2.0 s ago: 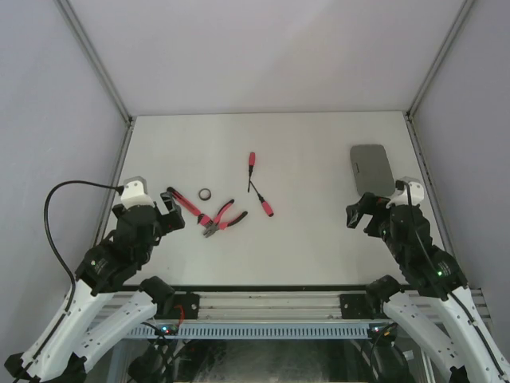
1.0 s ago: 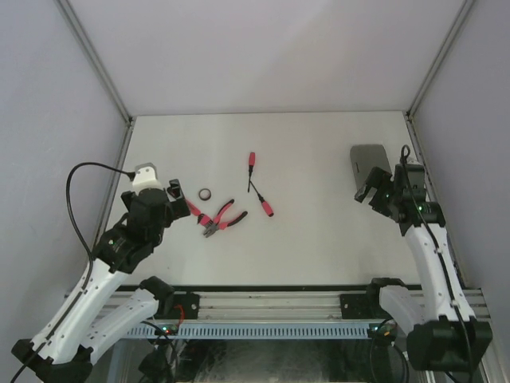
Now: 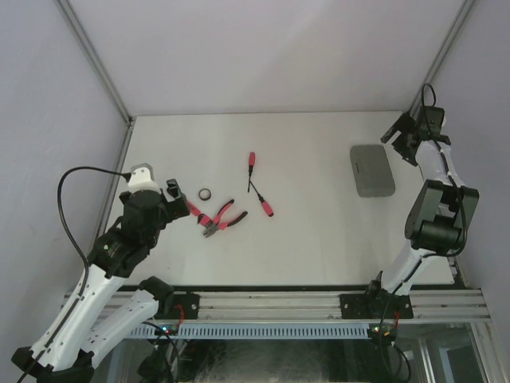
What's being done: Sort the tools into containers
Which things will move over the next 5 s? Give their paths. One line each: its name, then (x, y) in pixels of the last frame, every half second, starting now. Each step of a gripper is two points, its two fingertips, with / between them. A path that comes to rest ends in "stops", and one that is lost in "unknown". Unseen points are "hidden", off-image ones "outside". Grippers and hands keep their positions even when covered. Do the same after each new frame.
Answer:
gray plastic tool case: (372, 170) (372, 170) (372, 170) (372, 170) (368, 171) (351, 180) (333, 197) (321, 210) (320, 211) (318, 211) (312, 212)
robot's left gripper: (154, 203)/(183, 195) (159, 203)/(188, 196) (160, 203)/(188, 196) (160, 202)/(189, 196) (160, 202)/(188, 195) (158, 202)/(187, 195) (154, 201)/(183, 193) (155, 199)/(183, 191) (158, 199)/(186, 191) (168, 202)/(194, 195) (184, 207)/(207, 201)
robot's right gripper: (386, 142)/(405, 157) (385, 148)/(404, 162) (382, 148)/(400, 162) (374, 151)/(389, 164) (370, 150)/(384, 162) (350, 159)/(364, 170) (332, 175)/(348, 184) (323, 183)/(342, 194) (332, 192)/(351, 202) (324, 200)/(341, 208) (316, 204)/(332, 210)

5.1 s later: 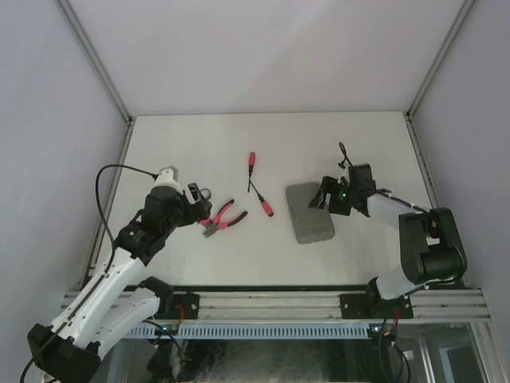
gray plastic tool case: (310, 212) (294, 220) (283, 228) (279, 232) (278, 233) (277, 233) (277, 233) (277, 233) (277, 233) (276, 231) (273, 231)
robot's left gripper: (187, 209)/(209, 204) (191, 213)/(213, 208) (204, 218)/(224, 213) (215, 222)/(234, 219) (221, 228)/(241, 225) (236, 226)/(254, 224) (241, 230)/(257, 229) (244, 230)/(257, 229) (251, 229)/(257, 229) (254, 227)/(254, 227) (250, 226)/(250, 226)
robot's right gripper: (310, 206)/(326, 210) (291, 214)/(309, 213) (282, 224)/(300, 222) (277, 230)/(296, 229) (276, 229)/(295, 229) (276, 229)/(294, 229) (276, 229)/(294, 229) (276, 229)/(294, 229) (277, 228)/(295, 229) (279, 226)/(295, 228) (278, 224)/(293, 228)

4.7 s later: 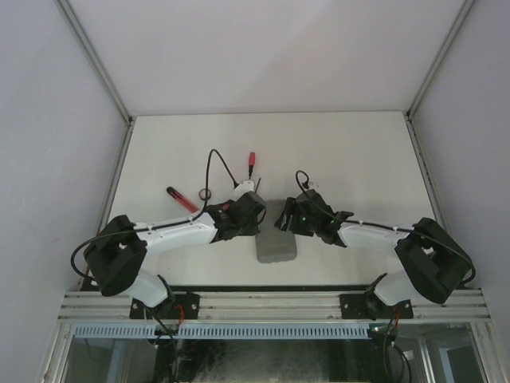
robot's left gripper: (252, 227)/(253, 227) (247, 226)/(247, 226) (229, 235)/(229, 235) (222, 230)/(223, 230) (223, 219)/(231, 218) (227, 219)/(239, 218) (238, 227)/(246, 228) (240, 230)/(247, 230) (241, 229)/(244, 229) (240, 231)/(243, 231) (244, 228)/(247, 227)

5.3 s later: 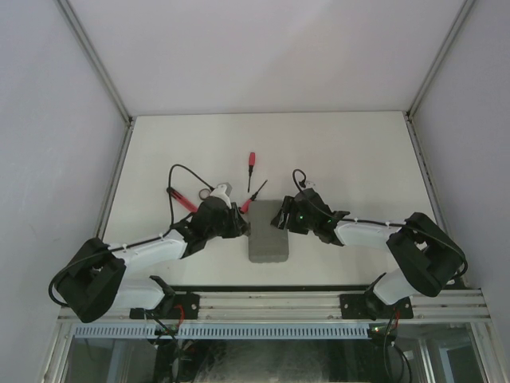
gray plastic tool case: (268, 231) (267, 231) (267, 231) (266, 231) (266, 231) (263, 234) (258, 233) (257, 231) (262, 232) (269, 235) (272, 236)
robot's left gripper: (244, 226)/(248, 226) (244, 228)/(247, 228) (240, 230)/(243, 229) (239, 230)/(242, 229) (243, 229)/(243, 229) (243, 227)/(243, 227) (237, 222)/(237, 222) (236, 220)/(236, 220) (243, 214)/(243, 214) (241, 215)/(241, 215) (235, 225)/(235, 225)
robot's right gripper: (274, 225)/(288, 227) (274, 225)/(287, 227) (273, 224)/(286, 226) (272, 224)/(285, 226) (272, 224)/(285, 226) (277, 230)/(297, 231) (292, 230)/(316, 230) (297, 226)/(321, 228) (295, 224)/(315, 228) (295, 228)/(313, 231) (303, 237)/(313, 238)

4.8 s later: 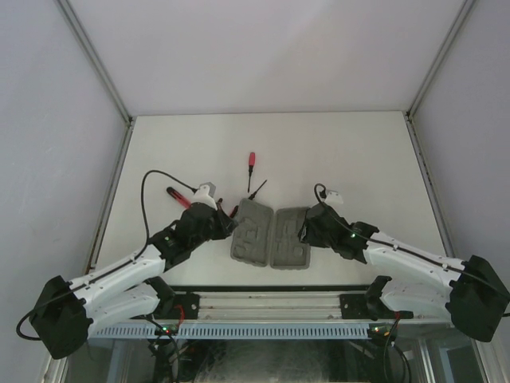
gray plastic tool case: (271, 235) (273, 238) (275, 239) (276, 239) (276, 239) (276, 239) (278, 239) (289, 237) (298, 229) (304, 221) (304, 215)
robot's left gripper: (236, 223)/(236, 223) (234, 229)/(234, 229) (235, 230)/(235, 230) (227, 230)/(235, 228) (217, 230)/(228, 227) (215, 230)/(226, 227) (214, 230)/(225, 227) (211, 230)/(222, 227) (209, 230)/(220, 227) stops
robot's right gripper: (300, 235)/(310, 236) (307, 236)/(320, 237) (300, 221)/(314, 221) (279, 236)/(297, 235) (267, 234)/(286, 233) (267, 238)/(285, 236) (270, 236)/(288, 233) (283, 233)/(298, 230) (296, 222)/(302, 221) (301, 210)/(306, 209) (299, 205)/(306, 205)

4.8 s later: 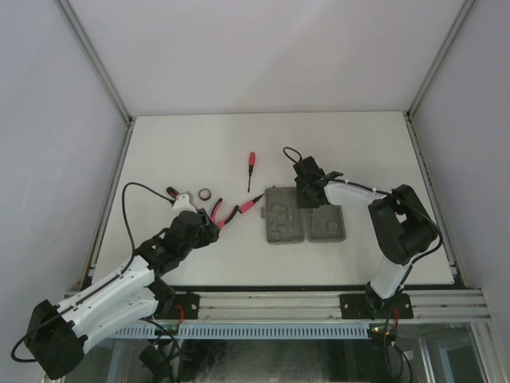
red and black pliers: (220, 219) (220, 219) (220, 219) (220, 219) (219, 219) (219, 217) (220, 210) (219, 205) (216, 205) (225, 214) (236, 221)
robot's left gripper: (207, 231)/(218, 228) (203, 229)/(218, 226) (202, 221)/(218, 218) (200, 214)/(213, 212) (204, 214)/(214, 212) (211, 213)/(213, 213) (211, 207)/(213, 207) (210, 198)/(212, 198) (205, 199)/(207, 198) (217, 213)/(219, 212) (230, 214)/(232, 214)
robot's right gripper: (300, 206)/(305, 205) (297, 200)/(308, 200) (307, 214)/(320, 214) (306, 235)/(318, 235) (301, 240)/(312, 240) (299, 241)/(310, 241) (301, 235)/(312, 236) (303, 232)/(315, 233) (290, 225)/(303, 226) (263, 230)/(275, 229) (250, 230)/(261, 229)

